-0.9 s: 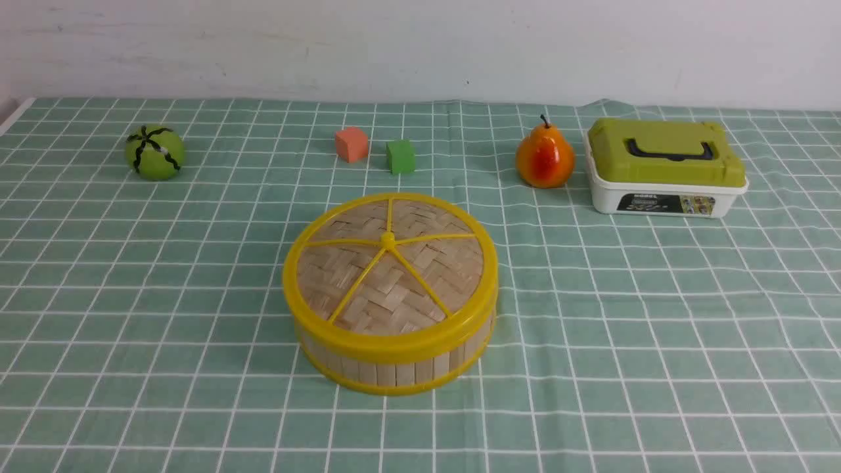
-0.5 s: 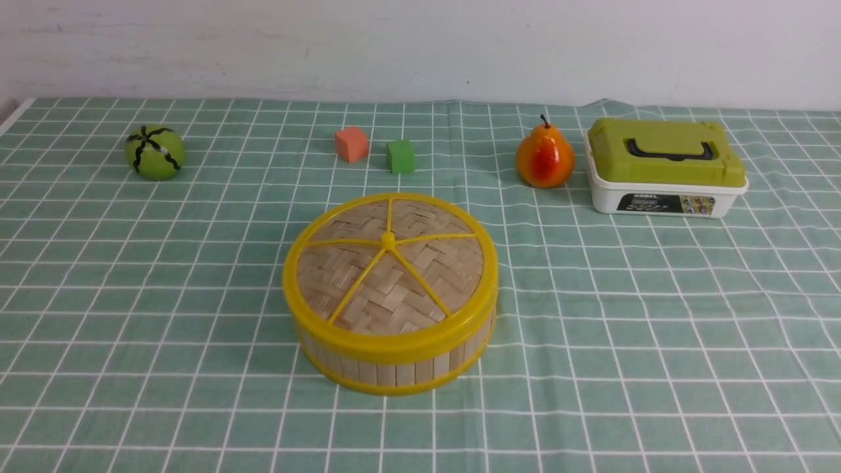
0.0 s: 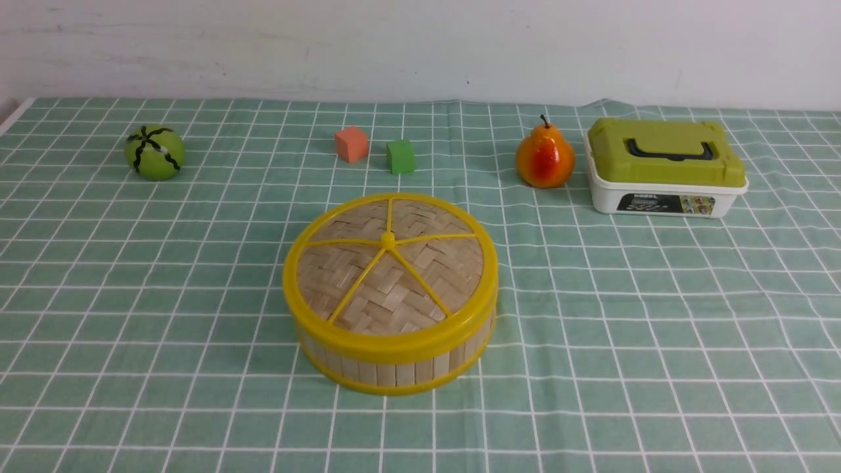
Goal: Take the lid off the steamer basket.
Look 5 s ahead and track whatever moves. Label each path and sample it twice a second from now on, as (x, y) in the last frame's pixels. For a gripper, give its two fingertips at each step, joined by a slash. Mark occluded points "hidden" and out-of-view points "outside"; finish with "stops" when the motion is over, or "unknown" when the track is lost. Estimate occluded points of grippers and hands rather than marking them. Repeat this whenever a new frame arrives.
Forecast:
woven bamboo steamer lid with yellow rim: (390, 273) (390, 273) (390, 273) (390, 273) (390, 273) (390, 273) (390, 273) (390, 273) (390, 259) (357, 190) (130, 316)
robot's left gripper: outside outside outside (169, 328)/(169, 328) (348, 198)/(348, 198) (371, 225)/(403, 224) (377, 239)/(407, 239) (376, 240)/(399, 240) (383, 240)/(395, 240) (350, 142)/(364, 142) (88, 269)/(104, 268)

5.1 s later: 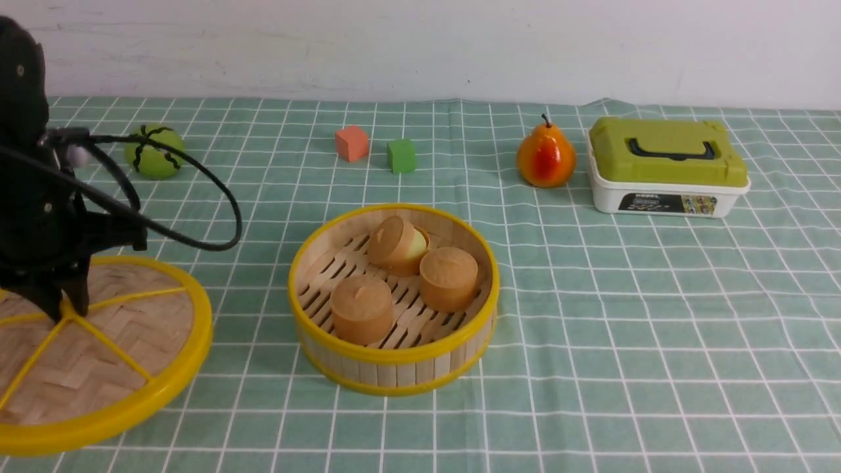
woven bamboo steamer lid with yellow rim: (78, 353) (149, 330) (168, 339) (176, 343) stops
robot's left gripper: (66, 298)/(83, 297) (131, 295)/(145, 293) (147, 311)/(186, 299) (119, 213)/(123, 212) (56, 245)/(57, 245) outside outside outside outside outside outside

